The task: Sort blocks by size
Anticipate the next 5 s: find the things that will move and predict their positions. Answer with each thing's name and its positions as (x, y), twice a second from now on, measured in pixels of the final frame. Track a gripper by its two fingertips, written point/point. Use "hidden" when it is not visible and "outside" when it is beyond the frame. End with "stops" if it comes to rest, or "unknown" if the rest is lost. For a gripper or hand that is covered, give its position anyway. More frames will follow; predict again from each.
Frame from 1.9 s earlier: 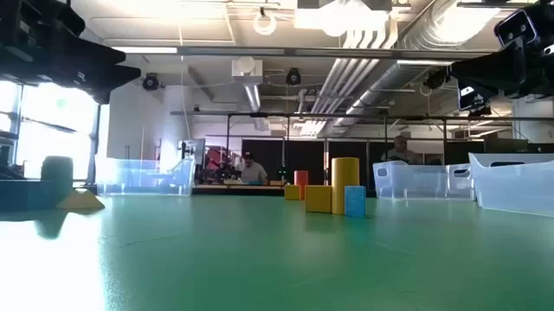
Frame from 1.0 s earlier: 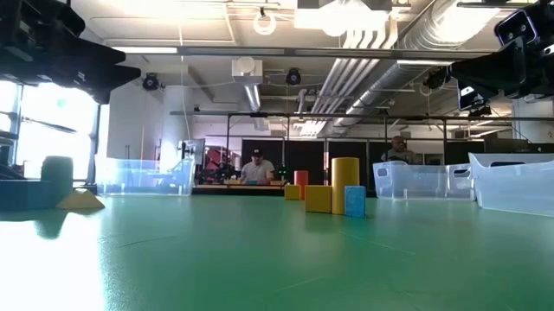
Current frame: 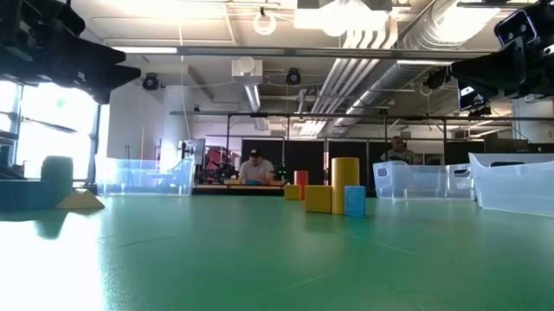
robot's left gripper: (140, 72)/(126, 58) (140, 72)/(125, 58) (140, 57)/(126, 37) (144, 56)/(134, 38) (145, 63)/(138, 45) (145, 69)/(139, 52) (145, 72)/(139, 56) (145, 79)/(138, 63) stops
robot's right gripper: (450, 73)/(450, 73) (450, 73)/(450, 73) (444, 24)/(444, 24) outside (414, 15)/(410, 20) (481, 25)/(476, 34) outside outside outside outside outside

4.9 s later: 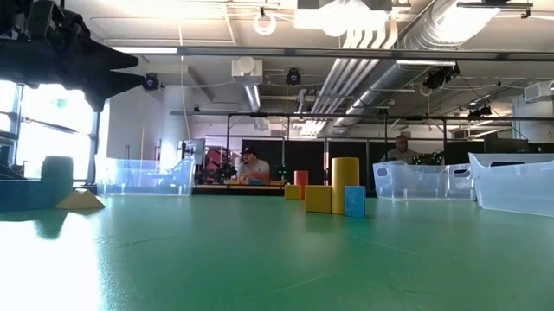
yellow cylinder: hidden hidden hidden (524, 158) (530, 178) (528, 183) (525, 183) stops
robot's left gripper: (145, 79)/(138, 63) (145, 79)/(138, 63) (145, 79)/(138, 63) (145, 79)/(138, 63) (145, 79)/(138, 63) (145, 79)/(138, 63) (145, 79)/(138, 63) (145, 79)/(138, 63) (146, 70)/(140, 50) (145, 20)/outside (188, 17)/(186, 3)
robot's right gripper: outside outside (494, 114)/(493, 113) (531, 155)/(526, 152) (534, 176)/(528, 172) (528, 180)/(521, 173) (538, 173)/(526, 164) (490, 124)/(490, 120) (418, 72)/(415, 86) (386, 73)/(375, 84) (358, 40)/(347, 52)

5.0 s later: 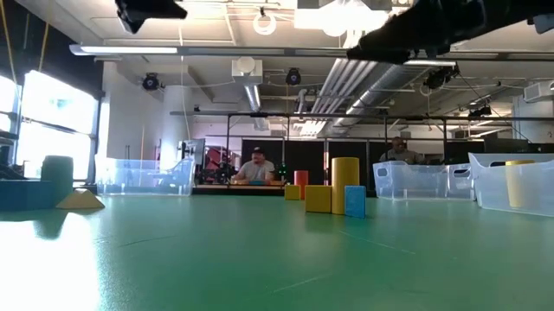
yellow cube: hidden hidden hidden hidden hidden hidden hidden hidden (0, 195) (19, 173) (50, 136)
robot's left gripper: (188, 17)/(186, 3) (87, 60)/(82, 53) outside outside outside outside outside outside outside outside outside
robot's right gripper: (358, 40)/(347, 52) (356, 32)/(345, 43) (356, 32)/(345, 43) (356, 32)/(345, 45) (358, 38)/(347, 51) (358, 38)/(347, 51) (359, 41)/(347, 53) (359, 42)/(348, 54) (360, 43)/(348, 55) (365, 55)/(354, 68) (364, 51)/(353, 64)

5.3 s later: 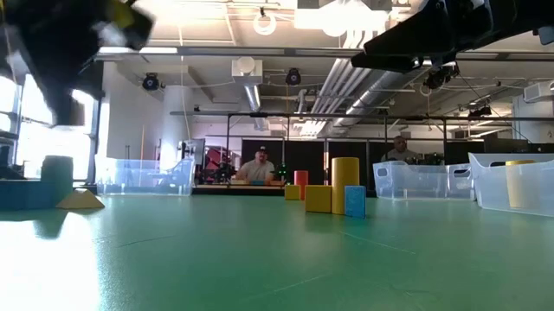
yellow cube: (69, 113) (98, 134) (126, 154) (139, 171) (142, 187) stops
yellow triangular block: (80, 200) (80, 200) (80, 200) (80, 200) (80, 200) (80, 200) (80, 200) (81, 200) (82, 200) (91, 200) (192, 198)
robot's left gripper: (77, 120)/(80, 119) (169, 119)/(172, 122) (137, 164)/(143, 166) (135, 179)/(141, 181) (137, 175)/(147, 179) (194, 120)/(196, 120) (178, 139)/(169, 131) (117, 187)/(85, 187) (97, 188)/(69, 188) (108, 201)/(92, 202) (207, 176)/(202, 179)
robot's right gripper: (363, 49)/(352, 62) (362, 47)/(351, 60) (359, 44)/(349, 59) (357, 37)/(348, 53) (356, 33)/(348, 51) (350, 37)/(344, 54) (349, 33)/(343, 50) (349, 35)/(343, 49) (349, 32)/(342, 47) stops

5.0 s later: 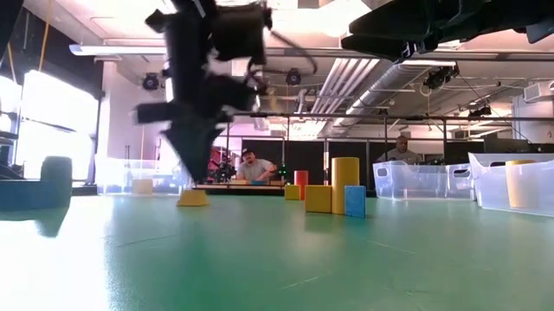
yellow triangular block: (192, 198) (196, 198) (194, 198) (194, 198) (203, 198) (239, 196) (258, 164) (262, 143) (262, 136) (261, 130) (294, 109)
robot's left gripper: (207, 176)/(202, 179) (198, 173)/(207, 175) (187, 202)/(207, 205) (189, 203)/(202, 205) (196, 202)/(201, 204) (244, 206)/(250, 202) (262, 163)/(264, 156) (265, 149)/(264, 141) (274, 136)/(272, 127) (274, 135)/(272, 124) (264, 103)/(262, 87)
robot's right gripper: (348, 28)/(342, 44) (348, 28)/(342, 44) (349, 29)/(342, 45) (349, 29)/(342, 45) (350, 34)/(343, 49) (338, 93)/(338, 100) (309, 121)/(311, 123) (290, 124)/(284, 108) (252, 146)/(246, 123) (253, 141)/(251, 133) (288, 120)/(287, 115)

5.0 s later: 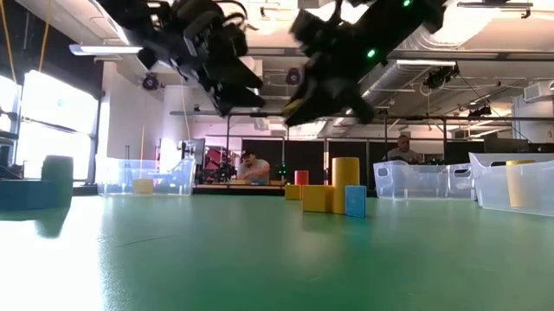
yellow triangular block: (294, 109) (380, 116) (407, 150) (427, 175) (441, 193) stops
red cylinder: (301, 185) (301, 185) (301, 185) (301, 185) (301, 185) (301, 185) (301, 185) (301, 185) (301, 185) (306, 159) (312, 126)
robot's left gripper: (264, 103)/(262, 87) (236, 93)/(239, 86) (217, 119)/(223, 116) (207, 124)/(214, 123) (206, 123)/(214, 122) (207, 122)/(215, 121) (208, 121)/(216, 120) (210, 119)/(217, 117) stops
robot's right gripper: (288, 120)/(287, 115) (378, 126)/(380, 123) (403, 161)/(407, 159) (412, 178)/(420, 174) (398, 160)/(409, 156) (353, 132)/(362, 130) (322, 145)/(331, 146) (298, 152)/(312, 154) (287, 175)/(302, 175) (294, 177)/(301, 177) (299, 126)/(305, 125)

